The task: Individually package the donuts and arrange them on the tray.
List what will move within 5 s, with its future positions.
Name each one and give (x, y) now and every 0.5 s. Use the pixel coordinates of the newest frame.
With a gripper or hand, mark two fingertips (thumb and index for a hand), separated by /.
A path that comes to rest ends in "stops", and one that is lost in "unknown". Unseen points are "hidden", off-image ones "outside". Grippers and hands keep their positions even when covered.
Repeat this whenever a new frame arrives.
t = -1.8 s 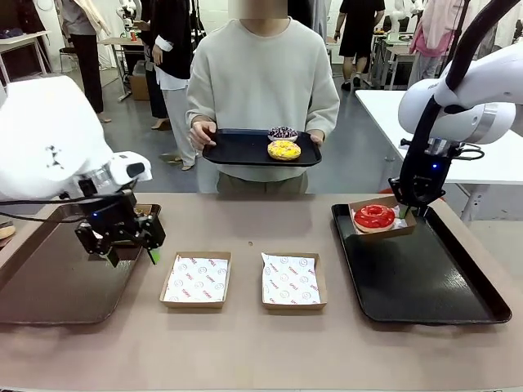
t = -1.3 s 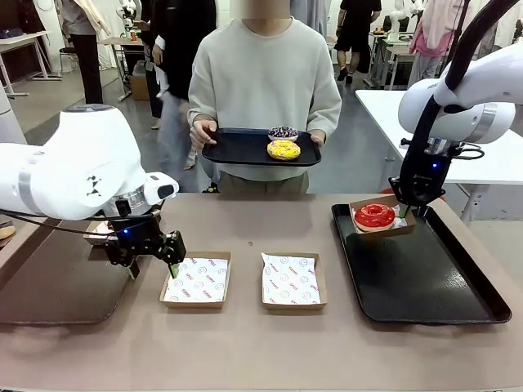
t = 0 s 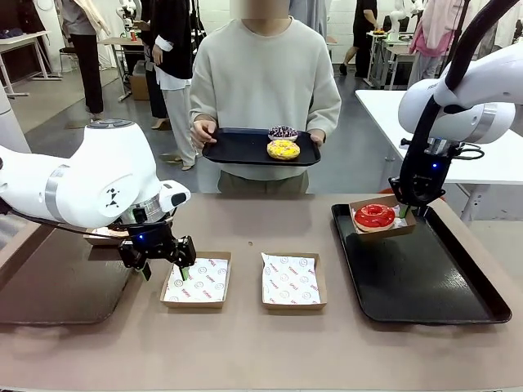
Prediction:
red glazed donut: (374, 217) (371, 218) (367, 219) (365, 219) stops
paper-lined cardboard box: (382, 217) (378, 218) (374, 219) (371, 220) (369, 220) stops
paper-lined cardboard box: (197, 279) (197, 279) (197, 279) (197, 279) (197, 279) (197, 279) (194, 279) (192, 279) (193, 272) (198, 244) (208, 203)
robot's left gripper: (185, 277)/(150, 277) (185, 275)/(150, 275) (183, 277)/(147, 276) (185, 279)/(149, 277) (185, 280)/(150, 278) (179, 278)/(157, 277) (176, 280)/(159, 280) (169, 279)/(168, 279) (168, 277)/(167, 277) (172, 230)/(171, 230) (184, 195)/(183, 195)
robot's right gripper: (404, 216)/(403, 216) (400, 215)/(400, 215) (398, 214)/(398, 214) (393, 217)/(392, 217) (391, 216)/(390, 216) (402, 216)/(379, 214) (406, 215)/(373, 212) (407, 215)/(373, 211) (406, 211)/(374, 204) (432, 188)/(410, 165) (492, 200)/(486, 166)

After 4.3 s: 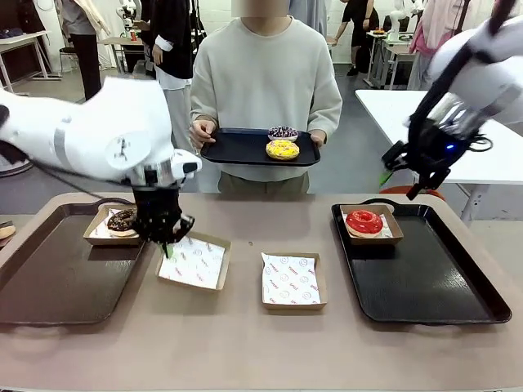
paper-lined cardboard box: (195, 261) (204, 220) (212, 197) (216, 193) (216, 193) (216, 193) (216, 193) (216, 194) (216, 194) (216, 194) (212, 184)
chocolate donut with rainbow sprinkles: (283, 134) (282, 133) (280, 133) (277, 133) (268, 131) (260, 128) (246, 147) (228, 181) (221, 194) (221, 194) (218, 183)
hand on the left: (214, 140)/(201, 147) (213, 142)/(200, 146) (217, 139)/(213, 139) (250, 124)/(264, 116) (248, 128)/(266, 120) (246, 132)/(268, 124) (232, 152)/(252, 148) (211, 183)/(225, 185) (203, 169)/(206, 175) (202, 144)/(196, 151) (198, 144)/(192, 151)
hand on the right: (312, 137)/(319, 148) (312, 137)/(318, 147) (310, 137)/(317, 147) (309, 138)/(315, 148) (309, 140)/(315, 150) (308, 141)/(315, 151) (308, 142)/(315, 151) (309, 141)/(315, 149) (308, 141)/(315, 149) (305, 142)/(312, 150) (302, 143)/(308, 152)
robot's left gripper: (169, 254)/(168, 254) (179, 204)/(179, 204) (187, 189)/(187, 189) (191, 186)/(191, 186) (192, 186)/(191, 186) (191, 186)/(191, 186) (191, 186)/(191, 186) (191, 186)/(191, 186) (191, 186)/(191, 186) (191, 186)/(191, 186) (192, 180)/(192, 180)
robot's right gripper: (410, 198)/(382, 183) (474, 192)/(463, 160) (503, 216)/(504, 180) (508, 234)/(511, 199) (508, 232)/(511, 197) (508, 232)/(511, 197) (508, 232)/(511, 197) (508, 232)/(511, 197) (508, 232)/(511, 197) (508, 232)/(511, 197) (500, 228)/(501, 194)

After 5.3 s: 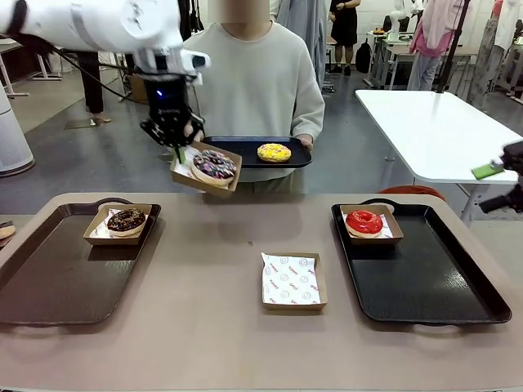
paper-lined cardboard box: (206, 168) (152, 184) (120, 222) (110, 241) (102, 254) (93, 257) (72, 261) (52, 265) (37, 268) (44, 268) (50, 268)
chocolate donut with rainbow sprinkles: (213, 167) (163, 183) (132, 219) (122, 238) (114, 252) (105, 256) (82, 259) (60, 263) (44, 266) (53, 267) (61, 267)
yellow sprinkled donut: (274, 153) (278, 150) (284, 150) (287, 150) (288, 150) (287, 150) (287, 151) (286, 151) stops
small black serving tray: (253, 152) (256, 150) (262, 149) (265, 149) (266, 149) (265, 149) (265, 149) stops
hand on the left: (198, 144)/(192, 149) (199, 145)/(194, 152) (206, 144)/(201, 151) (210, 143)/(204, 150) (211, 142)/(206, 150) (211, 143)/(205, 150) stops
hand on the right: (302, 142)/(309, 151) (306, 140)/(313, 149) (313, 139)/(319, 148) (316, 139)/(322, 148) (318, 140)/(324, 149) (317, 140)/(323, 149) (316, 139)/(323, 149) stops
robot's left gripper: (178, 159)/(177, 159) (121, 180)/(121, 180) (78, 224)/(77, 224) (58, 256)/(57, 256) (85, 245)/(84, 245) (71, 252)/(70, 252) (69, 253)/(69, 253) (26, 255)/(25, 255) (7, 266)/(6, 266) (17, 270)/(17, 271) (26, 265)/(26, 265)
robot's right gripper: (478, 206)/(468, 174) (414, 194)/(385, 172) (361, 229)/(324, 218) (348, 261)/(309, 255) (345, 266)/(307, 260) (345, 266)/(307, 260) (347, 267)/(308, 262) (347, 275)/(305, 274) (338, 282)/(296, 279) stops

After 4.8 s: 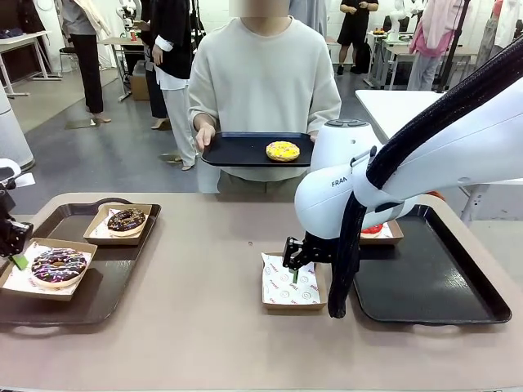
paper-lined cardboard box: (48, 269) (52, 268) (56, 270) (57, 273) stops
paper-lined cardboard box: (293, 281) (293, 281) (293, 281) (292, 281) (291, 280) (288, 278) (288, 236) (285, 191) (270, 178) stops
yellow sprinkled donut: (283, 151) (282, 151) (282, 151) (282, 151) (281, 151) (280, 152) (279, 152) (278, 151) (274, 151) (274, 150) (268, 149)
hand on the left: (207, 145)/(201, 151) (207, 144)/(201, 151) (207, 144)/(201, 151) (206, 144)/(201, 151) (206, 144)/(200, 151) (205, 145)/(199, 151) (204, 144)/(199, 150) (206, 139)/(205, 144) (231, 142)/(246, 128) (262, 154)/(276, 151) (255, 154)/(269, 148)
robot's left gripper: (23, 267)/(22, 267) (28, 265)/(27, 266) (32, 268)/(32, 268) (50, 264)/(16, 265) (48, 263)/(17, 264) (50, 256)/(9, 260) (32, 232)/(2, 252) outside outside stops
robot's right gripper: (337, 285)/(297, 281) (339, 285)/(298, 281) (340, 286)/(299, 282) (334, 289)/(305, 287) (322, 290)/(315, 290) (317, 286)/(317, 286) (319, 237)/(318, 237) (317, 192)/(316, 192) (294, 177)/(294, 176) stops

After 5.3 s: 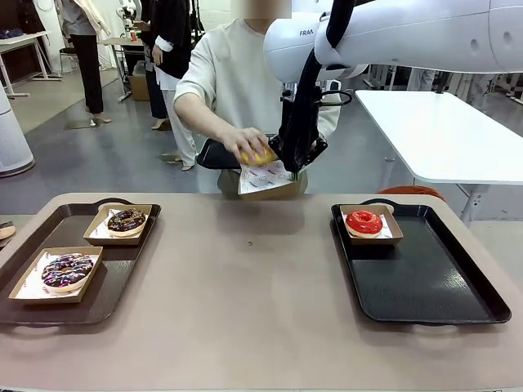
paper-lined cardboard box: (269, 178) (269, 179) (269, 180) (277, 179) (323, 187) (401, 242) (410, 259) (408, 262) (404, 268) (398, 274) (395, 275)
yellow sprinkled donut: (258, 155) (264, 174) (266, 178) (274, 178) (319, 185) (394, 242) (401, 260) (400, 263) (396, 269) (389, 275) (387, 276)
small black serving tray: (257, 151) (259, 152) (256, 153) (249, 154) (240, 155) (249, 153) (258, 151) (261, 153) (269, 153) (298, 149) (344, 141)
hand on the left: (241, 160)/(255, 162) (245, 178)/(258, 182) (217, 163)/(222, 171) (192, 149)/(189, 157) (188, 149)/(182, 154) (194, 147)/(189, 154) (203, 145)/(198, 151) (205, 146)/(200, 152) (213, 148)/(210, 156) (247, 150)/(244, 159) (309, 149)/(308, 156)
hand on the right: (309, 140)/(315, 149) (310, 140)/(316, 149) (306, 141)/(313, 150) (300, 143)/(307, 152) (293, 145)/(301, 154) (299, 141)/(306, 150) (309, 141)/(316, 149) (312, 142)/(319, 151) (317, 141)/(324, 147) (330, 133)/(339, 135) (351, 122)/(367, 124)
robot's right gripper: (295, 178)/(295, 178) (295, 178)/(295, 178) (295, 178)/(295, 178) (296, 178)/(296, 178) (354, 184)/(353, 184) (437, 242)/(436, 242) (444, 263)/(443, 263) (446, 259)/(445, 259) (437, 274)/(436, 274) (427, 279)/(427, 279) (443, 278)/(408, 275)

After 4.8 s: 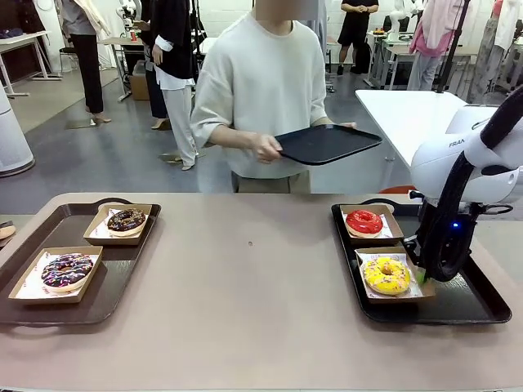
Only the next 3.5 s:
small black serving tray: (325, 144) (371, 138) (404, 139) (429, 149) (440, 151) stops
hand on the left: (282, 149)/(279, 157) (349, 148)/(349, 155) (406, 152)/(408, 159) (448, 165)/(442, 172) (459, 167)/(457, 174) stops
hand on the right: (342, 126)/(355, 127) (363, 118)/(380, 121) (382, 123)/(395, 124) (403, 134)/(409, 132) (413, 135)/(418, 132) stops
robot's right gripper: (435, 280)/(415, 278) (439, 277)/(412, 274) (450, 274)/(409, 269) (481, 229)/(450, 207) outside outside outside outside

